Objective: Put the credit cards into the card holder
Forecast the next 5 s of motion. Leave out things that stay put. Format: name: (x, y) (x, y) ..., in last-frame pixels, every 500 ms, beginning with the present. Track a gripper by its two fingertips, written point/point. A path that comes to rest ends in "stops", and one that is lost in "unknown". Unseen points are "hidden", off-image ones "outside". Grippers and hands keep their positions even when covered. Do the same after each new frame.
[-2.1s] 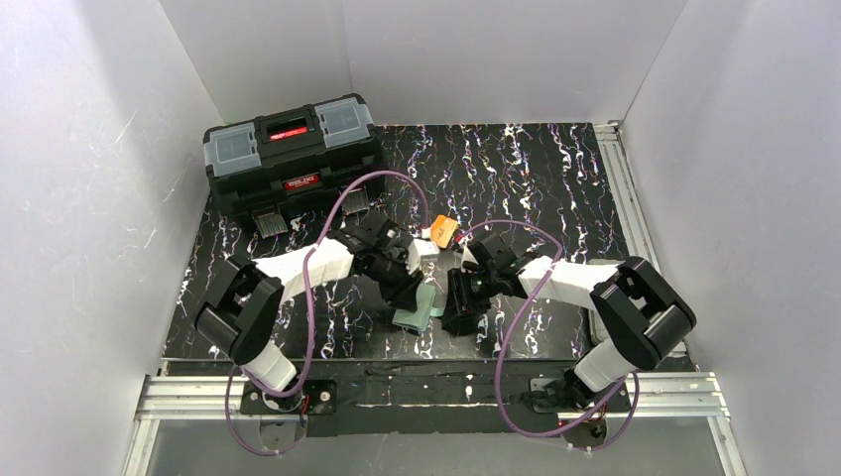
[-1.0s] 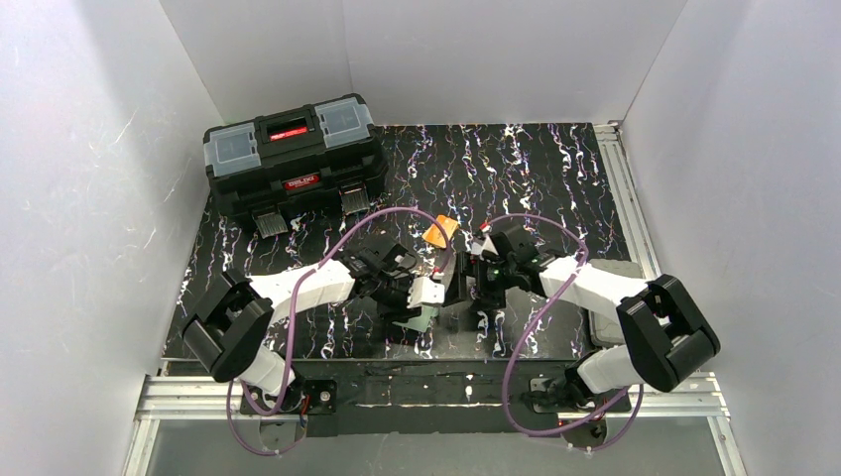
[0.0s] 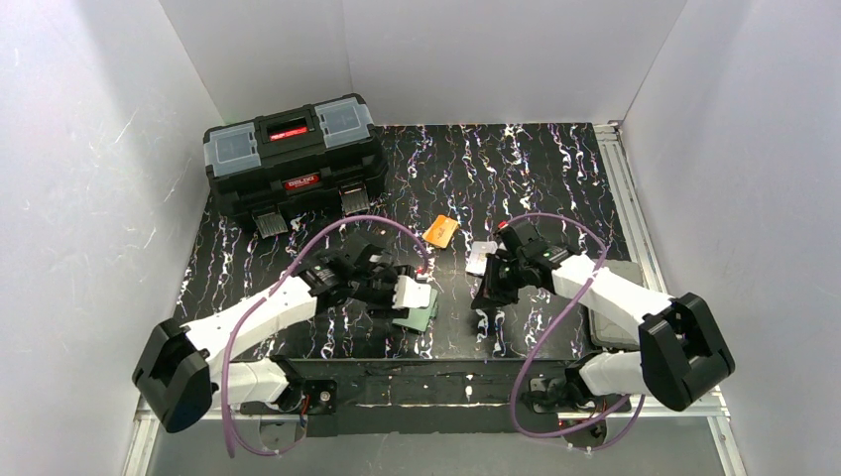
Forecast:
robot's left gripper: (411, 290)/(408, 309) (394, 262)/(390, 304) (386, 259)/(384, 302) (385, 271)/(379, 311) (397, 284)/(382, 312) (416, 301)/(401, 317) (409, 311)/(393, 321) (412, 304)/(399, 312) (424, 317)/(413, 324) stops
robot's right gripper: (473, 305)/(473, 305) (446, 298)/(476, 305) (429, 308)/(453, 306) (436, 307)/(443, 307) (445, 309)/(445, 309) (461, 312)/(461, 312) (462, 308)/(466, 308) (454, 305)/(463, 306) (452, 304)/(464, 305) (444, 305)/(465, 306) (434, 304)/(451, 303)

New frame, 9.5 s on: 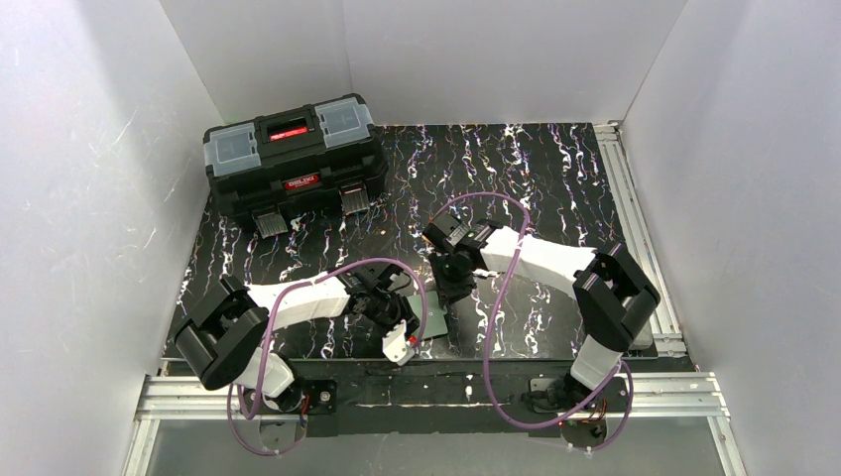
robot's right gripper: (440, 303)/(448, 302) (443, 301)/(443, 301) (438, 304)/(438, 304) (434, 311)/(434, 311) (432, 312)/(432, 312) (430, 312)/(430, 312) (432, 309)/(432, 309) (429, 307)/(445, 303) (424, 304)/(440, 300) stops

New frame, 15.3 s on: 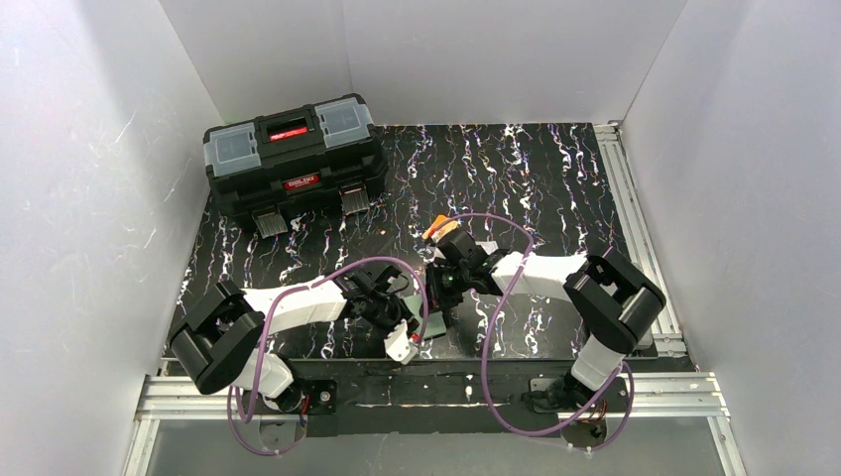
green card holder: (424, 316) (429, 319) (433, 322) (437, 326) (449, 328) (457, 330) stops
robot's left gripper: (420, 326)/(416, 330) (420, 324)/(416, 329) (417, 318)/(413, 324) (412, 305)/(409, 310) (403, 302)/(399, 309) (410, 317)/(405, 324) (427, 327)/(420, 333) (431, 330)/(424, 335) (432, 335)/(426, 339) (439, 333)/(432, 337) (444, 330)/(436, 334)
robot's right gripper: (423, 314)/(423, 314) (423, 315)/(423, 315) (416, 313)/(416, 313) (427, 317)/(432, 318) (425, 319)/(453, 317) (441, 319)/(471, 317) (456, 328)/(477, 325) (458, 325)/(474, 323) (464, 322)/(470, 321) stops

